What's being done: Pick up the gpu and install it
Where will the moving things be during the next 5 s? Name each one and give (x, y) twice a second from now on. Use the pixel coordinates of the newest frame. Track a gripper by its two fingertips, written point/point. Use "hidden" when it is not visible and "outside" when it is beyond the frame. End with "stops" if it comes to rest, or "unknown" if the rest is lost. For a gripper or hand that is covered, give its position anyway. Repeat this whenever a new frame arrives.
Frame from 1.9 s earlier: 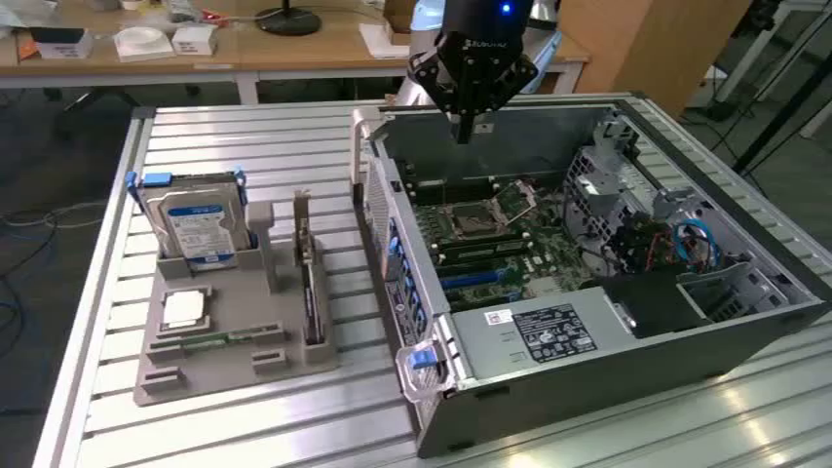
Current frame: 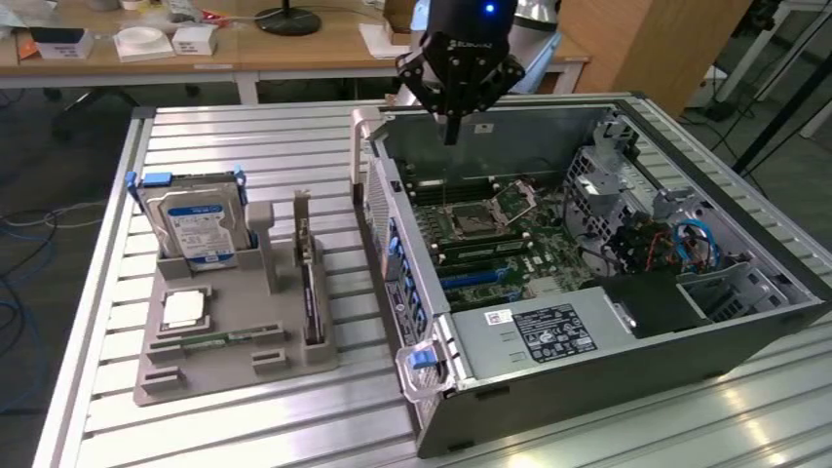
gripper: (447, 139)/(447, 139) (428, 141)/(427, 141) (410, 142)/(409, 142) (389, 144)/(389, 144) (369, 147)/(368, 147) (348, 151)/(348, 151) (326, 156)/(326, 156) (304, 160)/(303, 161) stops

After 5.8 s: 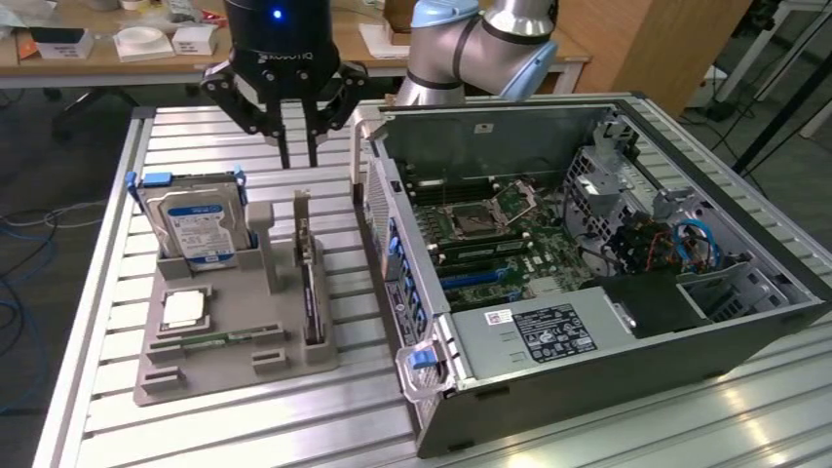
gripper: (310, 161)/(289, 162) (316, 165)/(283, 167) (318, 178)/(285, 180) (318, 192)/(286, 194) (317, 200)/(285, 202) (317, 206)/(285, 209) (318, 214)/(286, 216) (319, 224)/(288, 227) (321, 233)/(290, 236) (324, 239)/(293, 242) (324, 245)/(294, 248)

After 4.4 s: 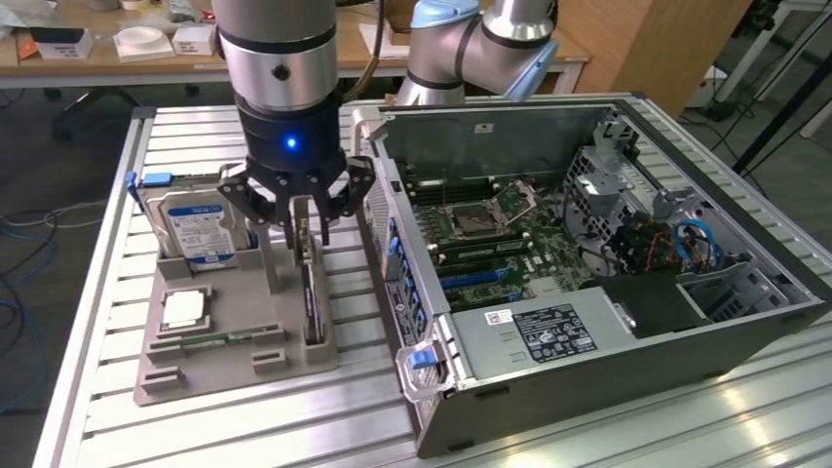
gripper: (323, 238)/(293, 241) (324, 244)/(294, 246) (324, 249)/(294, 252) (320, 255)/(290, 258) (319, 260)/(290, 263) (319, 265)/(291, 268) (320, 270)/(291, 273) (320, 276)/(292, 279) (322, 281)/(294, 284) stops

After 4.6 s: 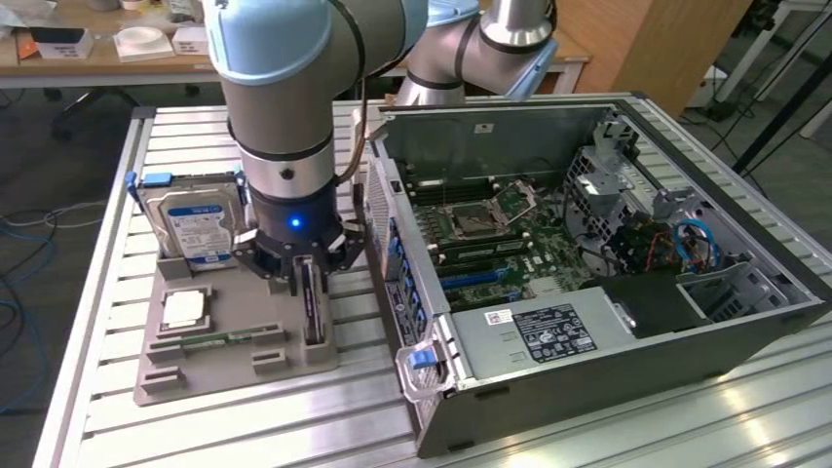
graphics card: (308, 282) (308, 282) (308, 282) (308, 282) (309, 282) (309, 282) (309, 282) (309, 282) (309, 274) (308, 267) (307, 259)
gripper: (322, 285)/(295, 288) (322, 286)/(294, 289) (321, 286)/(295, 289) (319, 287)/(299, 289) (316, 287)/(302, 289) (316, 287)/(302, 289) (316, 287)/(302, 289) (316, 287)/(302, 289) (316, 286)/(302, 287) (315, 279)/(301, 280) (314, 268)/(300, 269)

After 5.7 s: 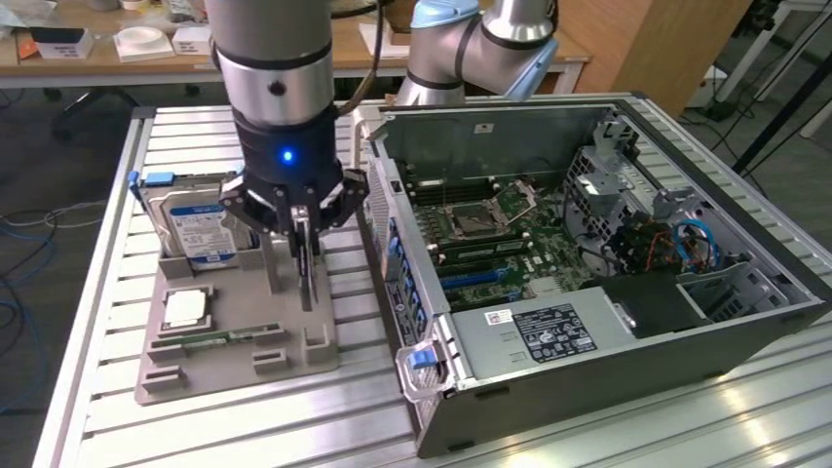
graphics card: (306, 248) (304, 237) (302, 218) (300, 204) (299, 183) (298, 171) (298, 162) (315, 161) (334, 160) (358, 158) (383, 157)
gripper: (313, 250)/(297, 251) (312, 236)/(295, 237) (310, 220)/(294, 222) (309, 204)/(292, 205) (307, 187)/(289, 188) (306, 167)/(287, 168) (306, 164)/(286, 165) (321, 163)/(302, 163) (342, 161)/(324, 162) (366, 159)/(348, 160) (390, 158)/(372, 158)

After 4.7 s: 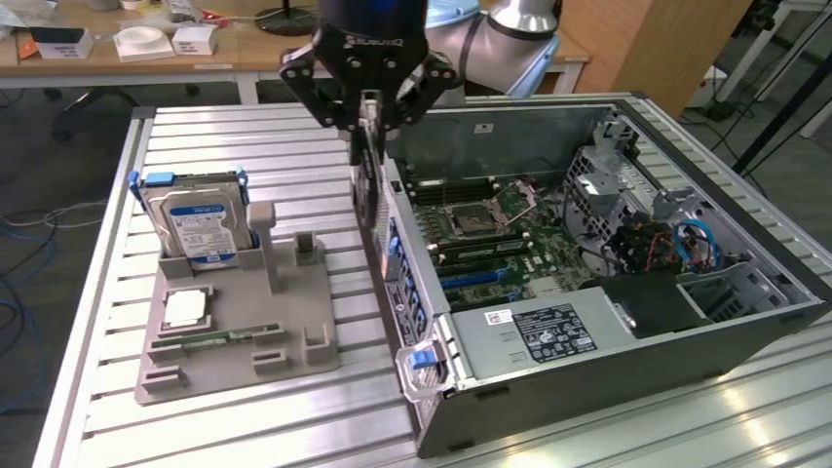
graphics card: (368, 157) (394, 156) (420, 155) (442, 154) (464, 153) (484, 152) (503, 152) (520, 151) (538, 150) (555, 149) (573, 148)
gripper: (375, 159)/(358, 159) (399, 157)/(382, 157) (422, 155)/(405, 155) (444, 153)/(428, 154) (466, 152)/(450, 152) (487, 150)/(472, 150) (507, 148)/(493, 148) (528, 147)/(513, 147) (547, 145)/(533, 145) (566, 144)/(552, 144) (583, 142)/(570, 142)

